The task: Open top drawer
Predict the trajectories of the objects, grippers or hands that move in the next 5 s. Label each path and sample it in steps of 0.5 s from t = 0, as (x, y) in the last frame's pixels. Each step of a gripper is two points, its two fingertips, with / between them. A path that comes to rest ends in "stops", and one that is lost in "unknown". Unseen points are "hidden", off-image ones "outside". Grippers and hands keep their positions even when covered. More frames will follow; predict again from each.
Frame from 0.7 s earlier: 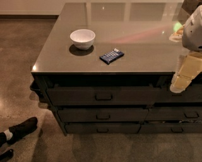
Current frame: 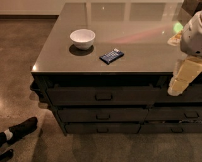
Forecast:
robot gripper: (168, 42)/(172, 94) (154, 56)/(159, 102) (139, 69)/(146, 111) (132, 70)/(137, 111) (129, 71)/(134, 111) (125, 76)/(129, 115) (120, 79)/(125, 117) (117, 83)/(123, 117) (116, 85)/(122, 119) (115, 85)/(120, 120) (114, 84)/(119, 120)

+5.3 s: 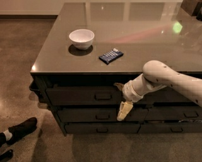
dark gray drawer: (104, 95) (104, 95) (104, 96) (104, 96) (104, 97) (104, 99) (104, 101) (104, 103) (104, 103) (105, 104) (105, 107)
robot gripper: (114, 84)/(119, 120) (114, 84)/(119, 119) (115, 85)/(120, 120) (115, 85)/(120, 120) (115, 86)/(120, 121) (116, 91)/(120, 127) (116, 97)/(119, 134) (116, 100)/(118, 137) (114, 99)/(117, 135) (113, 99)/(115, 135) (112, 104)/(114, 139)

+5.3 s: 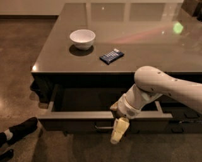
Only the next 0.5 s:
dark gray drawer: (105, 109) (105, 116)
robot gripper: (110, 108)/(113, 142) (115, 115)/(115, 157)

